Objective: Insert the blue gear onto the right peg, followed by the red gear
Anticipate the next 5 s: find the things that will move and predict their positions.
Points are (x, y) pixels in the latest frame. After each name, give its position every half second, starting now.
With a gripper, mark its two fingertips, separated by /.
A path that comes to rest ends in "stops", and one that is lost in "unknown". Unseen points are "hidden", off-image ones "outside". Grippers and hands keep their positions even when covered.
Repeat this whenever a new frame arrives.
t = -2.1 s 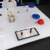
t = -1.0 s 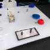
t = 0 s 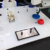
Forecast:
blue gear: (36, 16) (36, 16) (36, 16) (37, 16) (38, 16) (39, 15) (39, 14) (38, 14) (37, 17) (36, 22) (35, 24)
robot gripper: (38, 14)/(49, 13) (36, 15)/(46, 14) (33, 16)/(43, 15) (32, 17)/(42, 15) (34, 17)/(42, 15) (35, 16)/(42, 15) (35, 15)/(43, 13) (33, 16)/(42, 14) (32, 19)/(42, 17) (31, 24)/(41, 22) (30, 26)/(40, 24)

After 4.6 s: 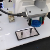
blue gear: (36, 23) (35, 25) (34, 26) (32, 27) (33, 27) (33, 27) (32, 27) (32, 27) (32, 27) (32, 27) (31, 27)
robot gripper: (31, 25)/(41, 23) (30, 27)/(40, 25) (28, 28)/(39, 26) (27, 29)/(38, 27) (27, 29)/(38, 27) (27, 29)/(38, 27) (27, 29)/(38, 27) (27, 29)/(37, 27) (27, 29)/(37, 27) (27, 29)/(37, 27) (26, 29)/(37, 27)

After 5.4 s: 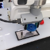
blue gear: (32, 28) (32, 27) (33, 27) (34, 27) (34, 27) (33, 28) (33, 27) (33, 27) (32, 28) (32, 28) (31, 26)
robot gripper: (26, 30)/(37, 28) (27, 29)/(37, 27) (28, 29)/(38, 27) (29, 29)/(40, 27) (29, 29)/(39, 27) (28, 30)/(38, 28) (28, 29)/(38, 27) (27, 29)/(38, 27) (27, 30)/(37, 28) (27, 30)/(37, 28) (26, 29)/(37, 27)

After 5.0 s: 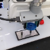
blue gear: (31, 26) (31, 28) (31, 28) (31, 28) (31, 27) (31, 28) (32, 28) (32, 28) (32, 29) (31, 30) (31, 31)
robot gripper: (26, 29)/(37, 27) (26, 30)/(36, 28) (26, 30)/(36, 28) (26, 30)/(36, 28) (26, 29)/(37, 27) (26, 30)/(37, 28) (26, 30)/(37, 28) (26, 30)/(37, 28) (26, 31)/(37, 29) (26, 31)/(37, 29) (26, 30)/(39, 27)

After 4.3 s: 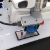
blue gear: (32, 29) (31, 30) (31, 31) (31, 32) stops
robot gripper: (26, 31)/(37, 29) (26, 30)/(38, 28) (26, 29)/(39, 27) (25, 28)/(41, 25) (27, 22)/(41, 20) (28, 20)/(41, 17) (29, 19)/(42, 16) (33, 21)/(45, 18) (36, 21)/(48, 18) (36, 22)/(47, 20) (35, 23)/(46, 21)

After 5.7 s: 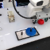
red gear: (41, 22) (41, 22) (42, 21) (44, 18) (43, 18) (39, 20) (35, 24) (34, 27) (33, 28) (33, 27) (33, 27)
robot gripper: (35, 24)/(46, 22) (38, 23)/(44, 22) (39, 22)/(45, 21) (40, 19)/(47, 18) (39, 19)/(46, 18) (35, 21)/(43, 20) (31, 26)/(39, 24) (30, 29)/(38, 27) (29, 30)/(37, 28) (29, 29)/(37, 27) (29, 28)/(37, 27)

